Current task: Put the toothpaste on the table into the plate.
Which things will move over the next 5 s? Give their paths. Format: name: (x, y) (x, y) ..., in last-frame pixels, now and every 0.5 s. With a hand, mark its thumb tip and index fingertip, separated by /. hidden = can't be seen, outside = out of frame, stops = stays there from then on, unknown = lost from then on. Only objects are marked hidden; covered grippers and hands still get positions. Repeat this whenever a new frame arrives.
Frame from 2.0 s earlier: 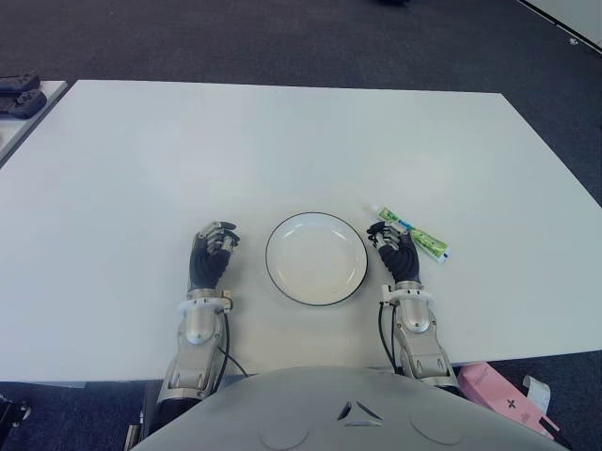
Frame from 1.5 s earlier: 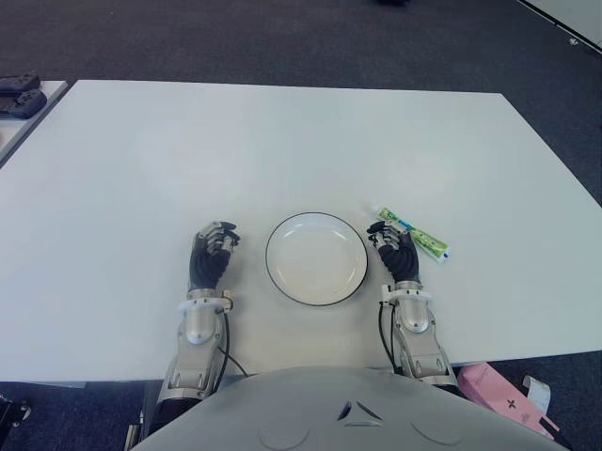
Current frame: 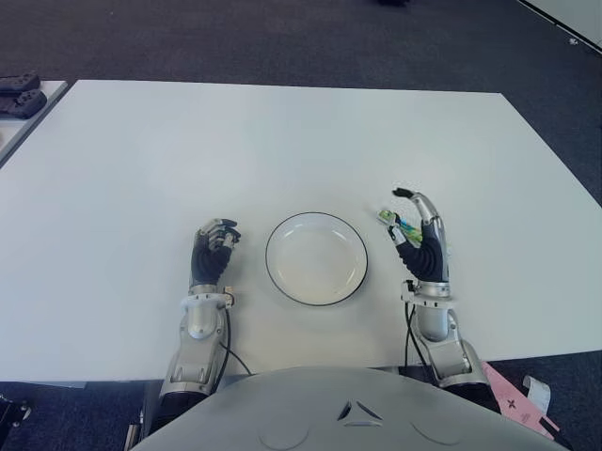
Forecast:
green toothpaste tube: (413, 234) (413, 234) (413, 234) (413, 234) (413, 234) (412, 234) (414, 230) (415, 224) (417, 218) (422, 217) (428, 216)
right robot hand: (395, 214)/(392, 192) (414, 207)/(427, 174) (409, 214)/(420, 186) (399, 224)/(408, 200) (394, 228)/(400, 206) (391, 227)/(396, 207) (391, 222)/(394, 203) (389, 217)/(393, 198) (390, 213)/(394, 195) (395, 211)/(398, 195) (400, 209)/(403, 195)

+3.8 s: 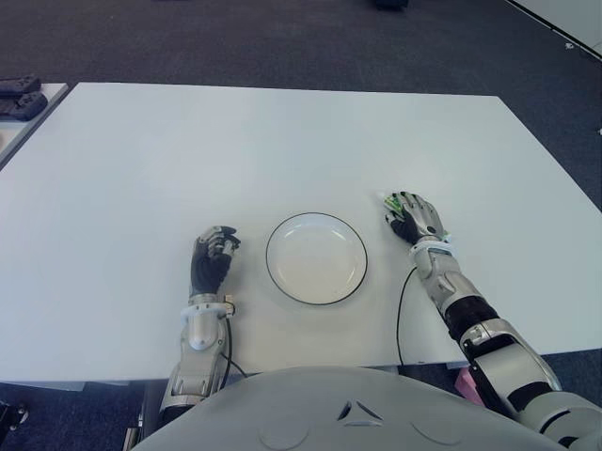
green toothpaste tube: (415, 219) (420, 218) (425, 216) (431, 215) (428, 216) (425, 217) (416, 211) (404, 201) (390, 192) (354, 204) (330, 231)
right robot hand: (388, 214)/(392, 195) (393, 212)/(397, 195) (398, 210)/(401, 195) (404, 208)/(405, 195) (401, 206)/(402, 194) (399, 205)/(398, 194) (394, 201)/(391, 189) (388, 195)/(381, 182) (380, 190)/(369, 175) (346, 206)/(330, 193) (321, 238)/(301, 230)

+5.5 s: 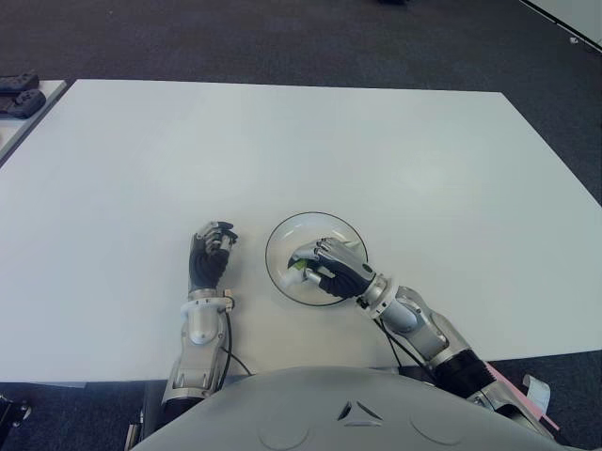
right robot hand: (304, 270)/(288, 265) (301, 279)/(284, 249) (298, 285)/(284, 234) (297, 283)/(288, 229) (303, 283)/(297, 222) (310, 234)/(308, 204) (370, 213)/(356, 205) (384, 223)/(371, 214) (394, 230)/(382, 221) (398, 232)/(386, 223) (398, 233)/(386, 225)

